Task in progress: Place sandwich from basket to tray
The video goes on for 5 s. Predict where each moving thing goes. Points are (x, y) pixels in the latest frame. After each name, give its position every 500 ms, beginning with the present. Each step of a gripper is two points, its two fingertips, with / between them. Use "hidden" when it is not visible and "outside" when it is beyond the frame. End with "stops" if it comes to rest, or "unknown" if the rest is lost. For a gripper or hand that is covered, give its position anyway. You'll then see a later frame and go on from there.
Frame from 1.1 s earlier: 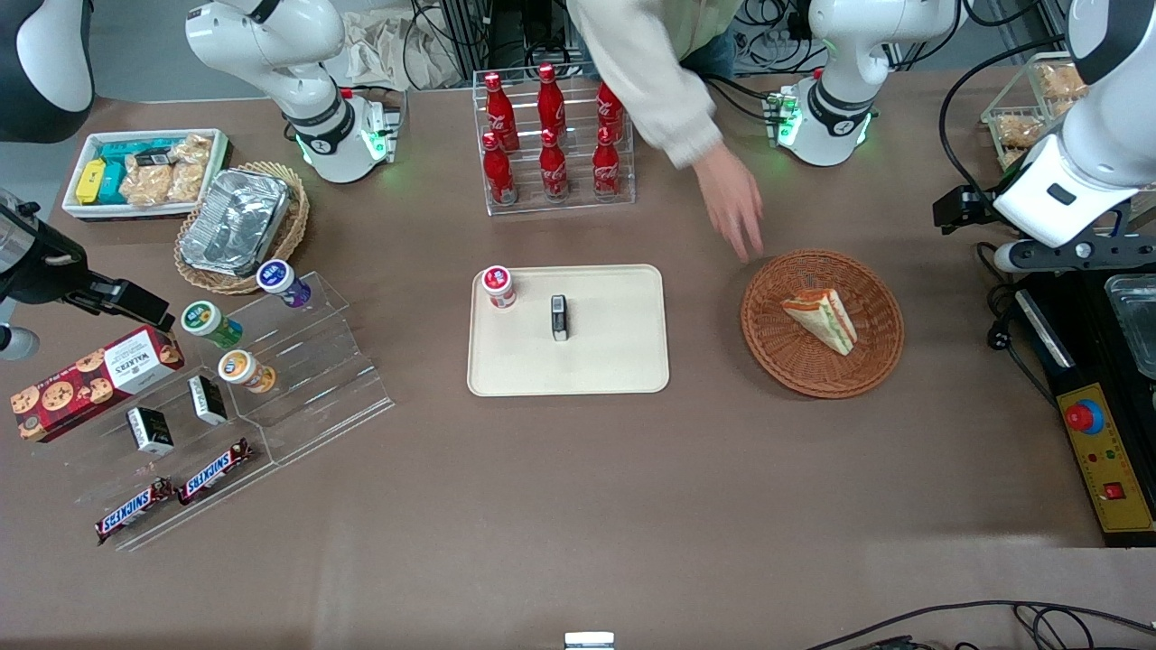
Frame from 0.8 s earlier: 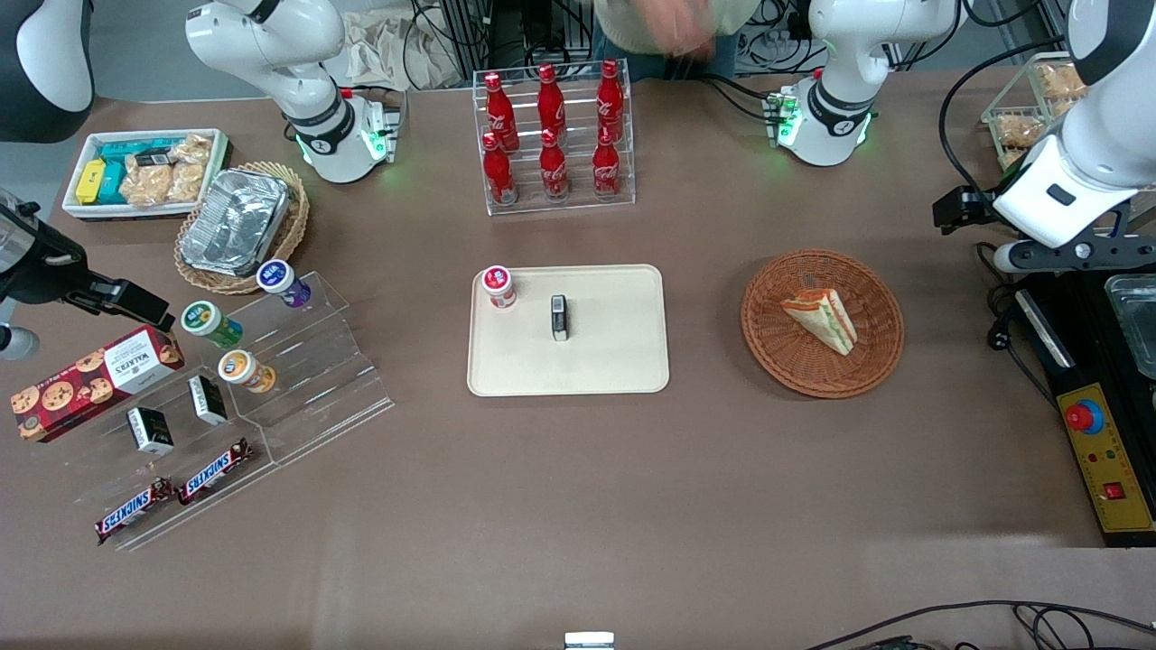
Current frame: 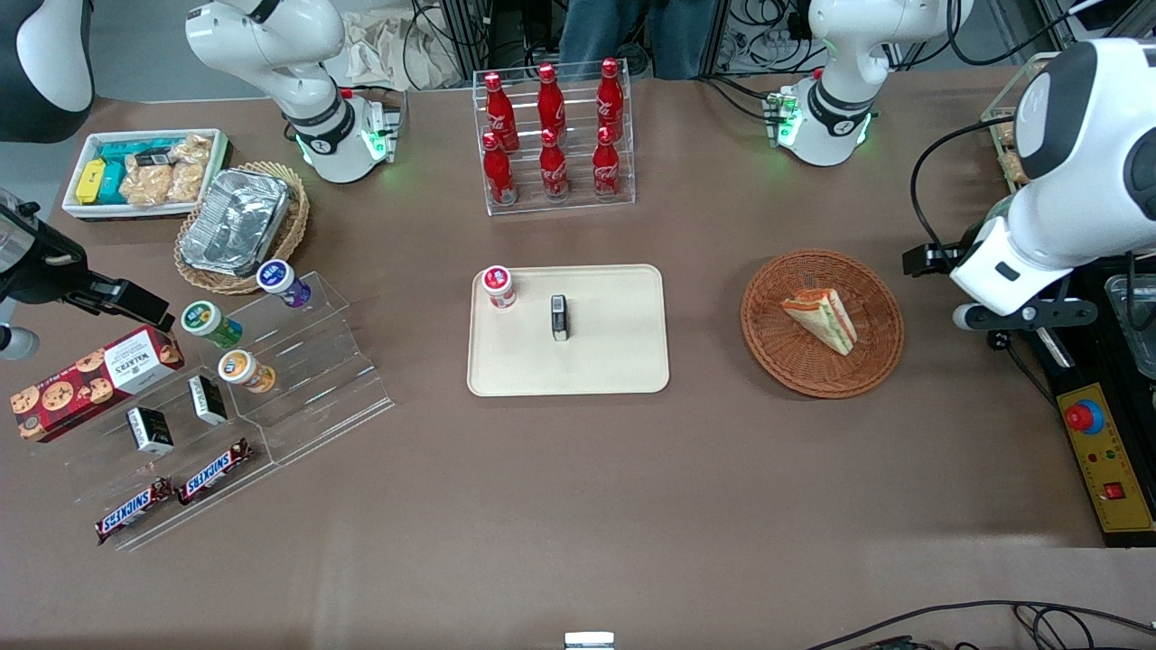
triangular wrapped sandwich: (822, 320) (822, 320) (822, 320) (822, 320) (822, 320) (822, 320) (822, 320) (822, 320) (826, 310) (855, 301) (895, 275)
gripper: (915, 271)/(984, 266) (898, 282)/(962, 277) (876, 301)/(930, 284) (841, 309)/(883, 282) (828, 326)/(863, 293) (819, 326)/(850, 293) (816, 323)/(846, 291) (813, 317)/(830, 299) (821, 307)/(828, 300) (856, 295)/(863, 289) (895, 262)/(905, 256)

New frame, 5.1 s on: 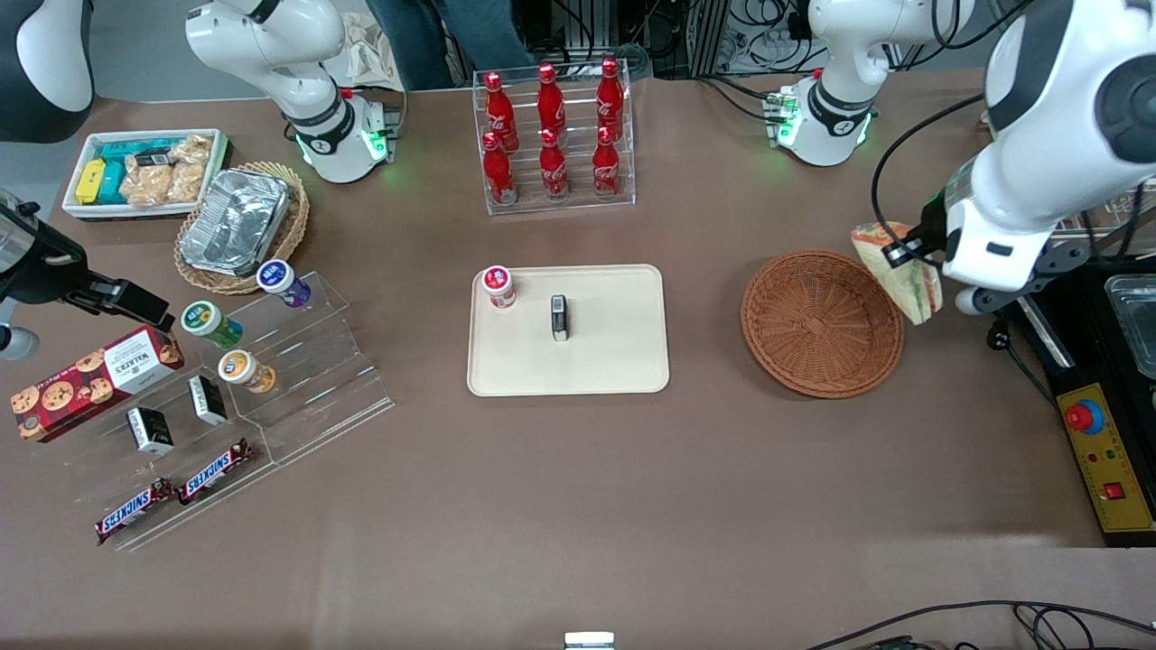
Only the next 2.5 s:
triangular wrapped sandwich: (901, 271) (873, 271) (779, 297) (729, 317) (689, 335) (649, 353)
gripper: (900, 257)/(910, 251) (877, 247)/(888, 245) (773, 265)/(784, 265) (672, 305)/(681, 307) (635, 318)/(643, 320) (630, 324)/(659, 327)

